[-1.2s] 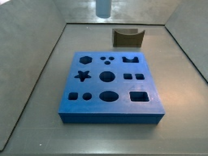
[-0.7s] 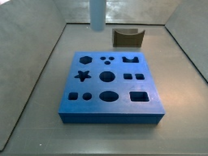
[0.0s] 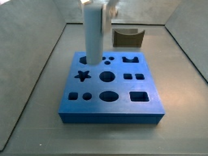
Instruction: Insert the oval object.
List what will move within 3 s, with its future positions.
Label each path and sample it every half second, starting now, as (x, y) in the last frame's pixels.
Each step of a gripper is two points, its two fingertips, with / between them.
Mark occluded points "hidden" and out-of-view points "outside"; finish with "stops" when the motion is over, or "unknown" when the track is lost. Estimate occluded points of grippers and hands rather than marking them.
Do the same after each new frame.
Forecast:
light blue oval peg: (94, 35) (92, 61) (94, 75) hidden (103, 81) (108, 81) hidden
gripper: (106, 29)/(88, 24) (102, 61)/(90, 51) (102, 76)/(95, 64) (98, 88)/(98, 74) (108, 86)/(111, 73) (113, 90)/(118, 78) (113, 96)/(118, 85)

